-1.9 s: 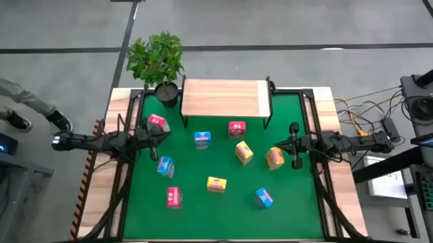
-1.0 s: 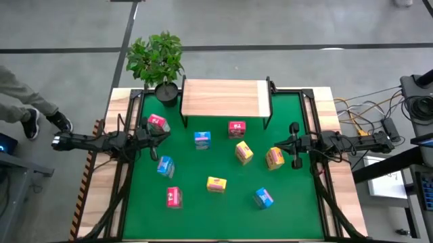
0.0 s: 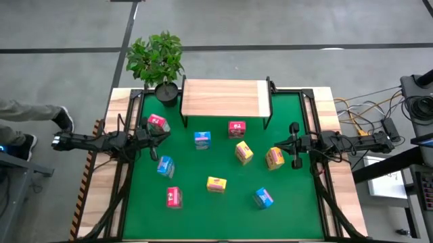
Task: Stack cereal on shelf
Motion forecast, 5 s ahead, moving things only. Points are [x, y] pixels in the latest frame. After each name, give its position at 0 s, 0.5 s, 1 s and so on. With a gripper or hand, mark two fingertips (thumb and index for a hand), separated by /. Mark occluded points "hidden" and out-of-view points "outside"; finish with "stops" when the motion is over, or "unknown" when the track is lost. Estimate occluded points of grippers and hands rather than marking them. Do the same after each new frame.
robot's left gripper: [170, 133]/[170, 133] [170, 133]/[170, 133] [170, 133]/[170, 133] [167, 129]/[167, 129] [161, 123]/[161, 123] [155, 120]/[155, 120] stops
robot's right gripper: [271, 147]/[271, 147] [271, 147]/[271, 147] [272, 147]/[272, 147] [274, 143]/[274, 143] [274, 137]/[274, 137] [263, 128]/[263, 128] [256, 122]/[256, 122] [249, 121]/[249, 121] [240, 125]/[240, 125] [230, 131]/[230, 131] [215, 129]/[215, 129]

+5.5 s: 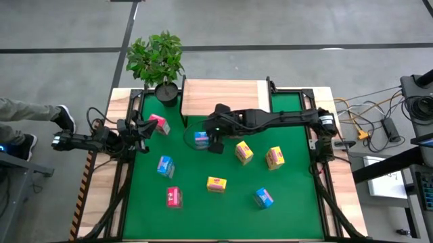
blue cereal box: [202, 140] [202, 140] [202, 140] [202, 140] [204, 133] [206, 125] [208, 117] [211, 100] [211, 92] stops
robot's left gripper: [157, 121]/[157, 121] [157, 121]/[157, 121] [158, 121]/[158, 121] [158, 121]/[158, 121] [158, 121]/[158, 121] [158, 121]/[158, 121] [157, 121]/[157, 121] [157, 121]/[157, 121] [152, 118]/[152, 118] [147, 115]/[147, 115] [145, 114]/[145, 114]
robot's right gripper: [205, 135]/[207, 125] [200, 143]/[199, 129] [200, 142]/[200, 130] [200, 142]/[200, 132] [200, 142]/[200, 136] [201, 143]/[202, 138] [211, 114]/[212, 108] [214, 91]/[216, 86] [211, 91]/[213, 85] [209, 91]/[213, 81] [205, 92]/[208, 85]

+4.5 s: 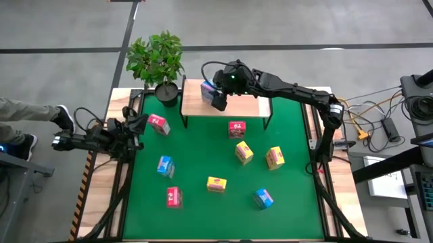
blue cereal box: [210, 92] [210, 92] [210, 91] [207, 89] [205, 88] [205, 88] [206, 85] [207, 83] [207, 83] [204, 83] [204, 81]
robot's right gripper: [209, 91]/[213, 81] [205, 92]/[208, 85] [217, 107]/[217, 107] [215, 91]/[216, 91] [217, 98]/[217, 98] [206, 100]/[206, 99] [205, 92]/[206, 91] [212, 96]/[212, 95] [218, 85]/[219, 85] [215, 88]/[215, 88] [207, 89]/[207, 89]

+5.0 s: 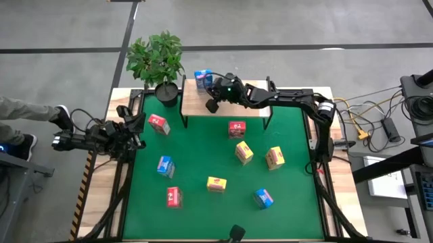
robot's right gripper: [207, 89]/[207, 89] [200, 90]/[200, 90] [199, 81]/[200, 80] [204, 82]/[204, 82] [201, 91]/[201, 91] [194, 91]/[194, 91] [191, 90]/[191, 90] [197, 88]/[197, 88] [198, 86]/[198, 86] [201, 90]/[201, 90] [203, 88]/[203, 88]

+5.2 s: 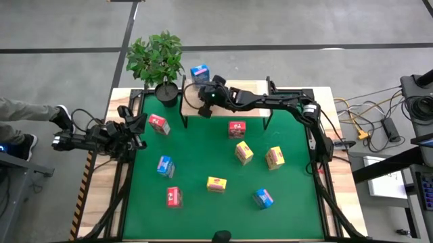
human hand: outside outside [216, 242]/[219, 239] outside [241, 241]/[246, 231] [236, 242]/[241, 234] [232, 242]/[236, 236] outside outside [213, 242]/[216, 238] [210, 242]/[214, 237]
robot's right gripper: [201, 92]/[201, 92] [196, 82]/[196, 82] [194, 78]/[194, 78] [204, 79]/[204, 79] [215, 68]/[215, 68] [206, 76]/[206, 76] [209, 80]/[209, 80] [192, 92]/[192, 92] [195, 87]/[195, 86] [194, 87]/[194, 87] [192, 84]/[192, 84]

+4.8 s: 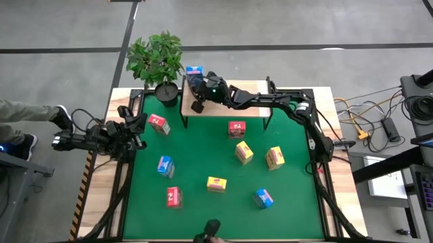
human hand: [209, 242]/[212, 238] [211, 242]/[215, 236] [215, 242]/[219, 236] [218, 242]/[222, 235] [218, 242]/[222, 235] [213, 241]/[217, 234] [226, 241]/[231, 233] [239, 241]/[245, 232] outside outside outside
robot's right gripper: [191, 87]/[191, 87] [192, 83]/[192, 83] [196, 87]/[197, 87] [199, 85]/[199, 85] [198, 85]/[198, 84] [194, 80]/[194, 80] [194, 82]/[194, 82] [212, 64]/[213, 64] [208, 71]/[209, 71] [205, 74]/[205, 74] [206, 83]/[206, 83]

